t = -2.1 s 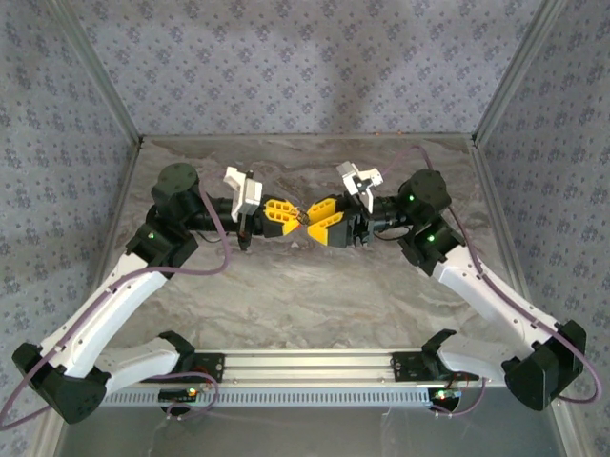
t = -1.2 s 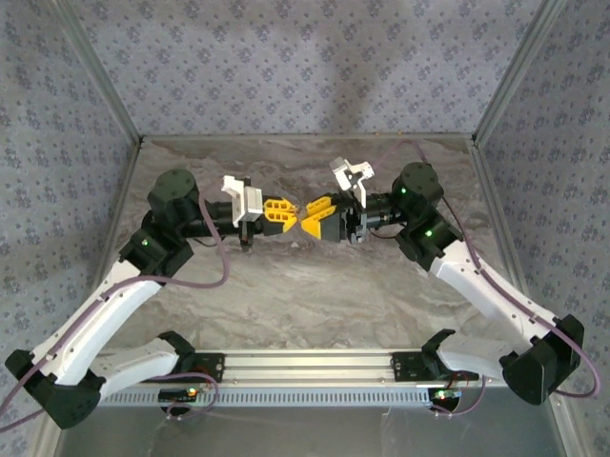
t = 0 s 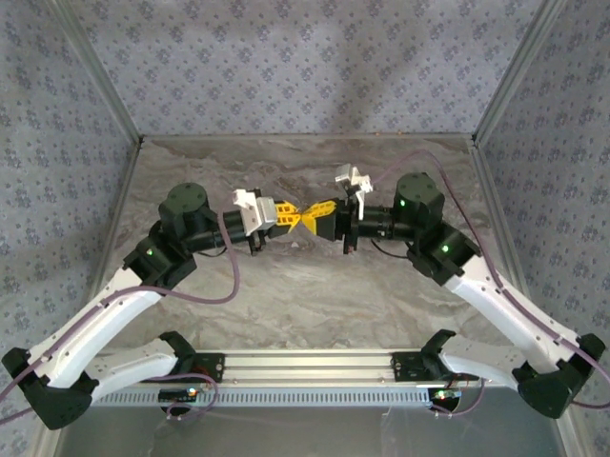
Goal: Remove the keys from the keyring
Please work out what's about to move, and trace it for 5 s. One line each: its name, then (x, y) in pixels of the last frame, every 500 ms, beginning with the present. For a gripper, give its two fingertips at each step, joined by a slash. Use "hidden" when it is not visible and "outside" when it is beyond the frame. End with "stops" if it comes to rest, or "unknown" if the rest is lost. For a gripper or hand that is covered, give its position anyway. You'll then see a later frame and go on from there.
metal keyring: (301, 213) (306, 221) (304, 229) (305, 236) (304, 244) (302, 240) (299, 236) (296, 228) (292, 217) (292, 233) (293, 228)
red-headed key: (293, 213) (298, 222) (295, 229) (294, 233) (294, 238) (293, 234) (292, 229) (290, 223) (285, 213) (284, 228) (286, 229)
robot's left gripper: (300, 214)/(300, 215) (303, 222)/(303, 223) (301, 231)/(301, 231) (299, 234)/(299, 235) (297, 239)/(297, 239) (295, 234)/(295, 235) (296, 231)/(296, 232) (294, 224)/(294, 224) (288, 213)/(288, 213) (290, 228)/(290, 229) (291, 232)/(294, 241)
robot's right gripper: (304, 217)/(304, 217) (308, 224)/(308, 223) (308, 231)/(308, 231) (309, 235)/(309, 235) (309, 243)/(309, 243) (311, 245)/(311, 245) (310, 244)/(310, 244) (304, 237)/(304, 236) (301, 219)/(301, 218) (301, 230)/(301, 230) (300, 220)/(300, 220)

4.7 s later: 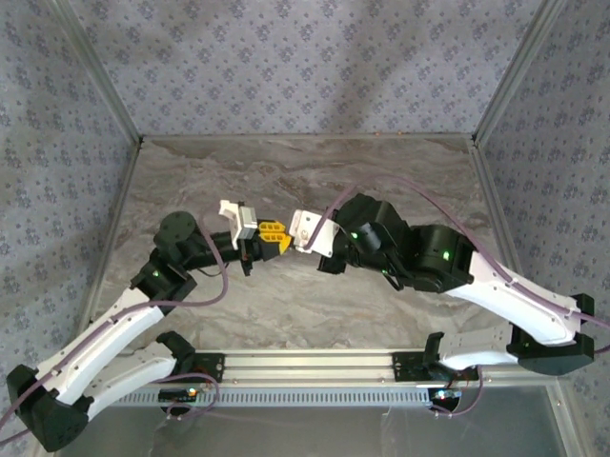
metal keyring: (292, 240) (295, 221) (294, 218) (296, 217) (299, 216) (304, 224) (310, 232) (308, 240) (306, 244) (305, 247) hidden
red-headed key: (284, 233) (287, 227) (291, 228) (291, 225) (291, 222) (297, 225) (303, 228) (301, 237) (299, 241) (297, 244) hidden
robot's left gripper: (291, 233)/(292, 236) (289, 227)/(293, 242) (293, 216)/(301, 236) (297, 208)/(305, 227) (299, 210)/(304, 222) (302, 213)/(303, 215) (307, 220)/(307, 222) (307, 236)/(307, 238) (305, 240)/(305, 242) (302, 244)/(302, 246) (293, 225)/(294, 227)
robot's right gripper: (301, 233)/(301, 233) (299, 220)/(299, 220) (299, 222)/(299, 222) (298, 222)/(298, 221) (299, 221)/(299, 220) (300, 221)/(301, 221) (307, 228)/(308, 228) (310, 246)/(310, 245) (307, 251)/(307, 251) (304, 255)/(304, 255) (291, 234)/(291, 234)

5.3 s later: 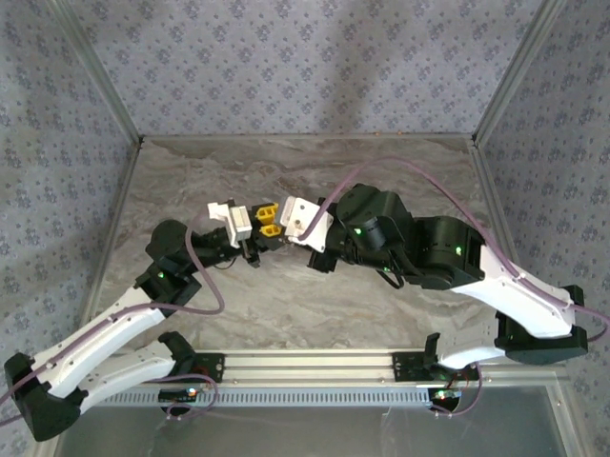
metal keyring: hidden hidden hidden (293, 207) (295, 203) (297, 201) (296, 202) (296, 202) (300, 204) (308, 210) (307, 225)
red-headed key: hidden (274, 223) (280, 219) (286, 215) (289, 208) (290, 205) (291, 206) (289, 207) (291, 208) (298, 208) (300, 219)
robot's left gripper: (294, 213)/(297, 221) (294, 205)/(301, 222) (292, 204)/(301, 222) (297, 199)/(307, 215) (299, 197)/(303, 204) (299, 196)/(304, 204) (298, 193)/(306, 206) (301, 195)/(306, 203) (303, 198)/(305, 202) (304, 200)/(305, 201) (310, 216)/(310, 217)
robot's right gripper: (284, 228)/(284, 228) (285, 215)/(285, 215) (300, 208)/(300, 208) (299, 213)/(299, 212) (299, 212)/(299, 212) (301, 208)/(302, 208) (302, 210)/(302, 210) (301, 211)/(301, 211) (303, 209)/(303, 208) (307, 211)/(307, 211) (312, 232)/(312, 231)

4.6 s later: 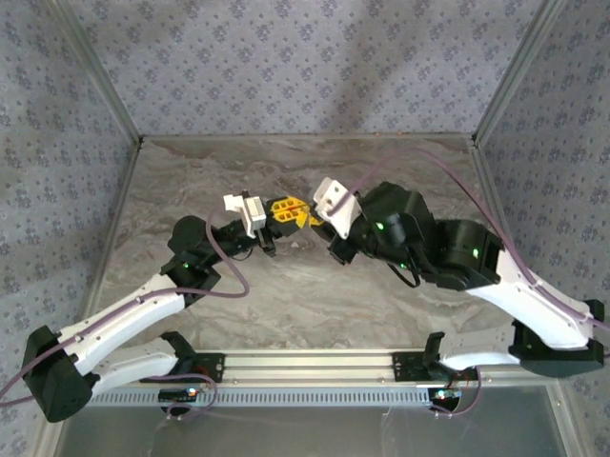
metal keyring: (310, 211) (306, 230) (306, 236) (307, 241) (306, 242) (306, 241) (305, 237) (300, 235) (296, 233) (293, 229) (291, 224)
red-headed key: (300, 208) (299, 224) (301, 229) (302, 233) (301, 234) (301, 233) (300, 229) (295, 229) (292, 228) (288, 226) (284, 221)
robot's left gripper: (306, 204)/(307, 206) (310, 218)/(311, 220) (312, 226)/(312, 228) (312, 230)/(312, 231) (311, 231)/(311, 232) (313, 232)/(313, 233) (310, 228)/(310, 229) (306, 231)/(306, 232) (305, 232)/(305, 233) (301, 229)/(301, 230) (300, 229)/(301, 231)
robot's right gripper: (312, 216)/(313, 216) (311, 236)/(311, 235) (313, 242)/(313, 242) (314, 243)/(314, 243) (312, 248)/(312, 247) (311, 248)/(311, 248) (307, 243)/(307, 242) (306, 245)/(306, 245) (304, 243)/(304, 242) (292, 236)/(292, 236) (288, 234)/(288, 234)

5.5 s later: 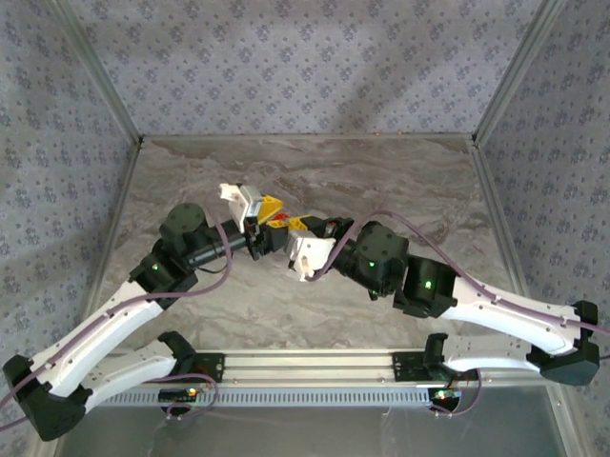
metal keyring: (290, 219) (306, 205) (334, 189) (320, 171) (307, 154) (300, 151) (293, 153) (286, 158) (282, 162) stops
red-headed key: (281, 217) (307, 208) (333, 197) (319, 182) (305, 168) (300, 163) (293, 166) (286, 171) (283, 171) stops
robot's left gripper: (285, 206)/(297, 222) (284, 218)/(295, 241) (258, 185)/(275, 202) (270, 153)/(274, 159) (272, 142)/(268, 144) (280, 173)/(287, 189) (270, 163)/(280, 176) (275, 169)/(283, 180) (275, 164)/(286, 176) stops
robot's right gripper: (289, 223)/(289, 223) (310, 210)/(310, 209) (334, 193)/(334, 193) (314, 176)/(314, 176) (308, 157)/(308, 157) (302, 158)/(302, 158) (298, 158)/(298, 158) (291, 163)/(291, 163) (287, 167)/(287, 167) stops

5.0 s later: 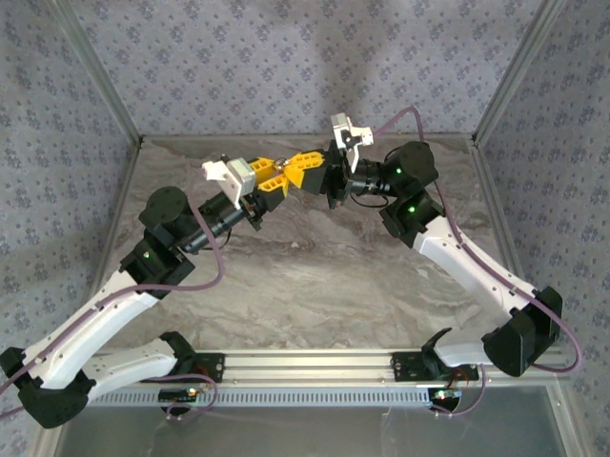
robot's left gripper: (279, 164)/(287, 174) (262, 164)/(282, 186) (270, 170)/(289, 199) (274, 171)/(293, 200) (278, 173)/(295, 200) (281, 171)/(299, 198) (275, 171)/(295, 198) (271, 172)/(291, 202) (280, 175)/(300, 204) stops

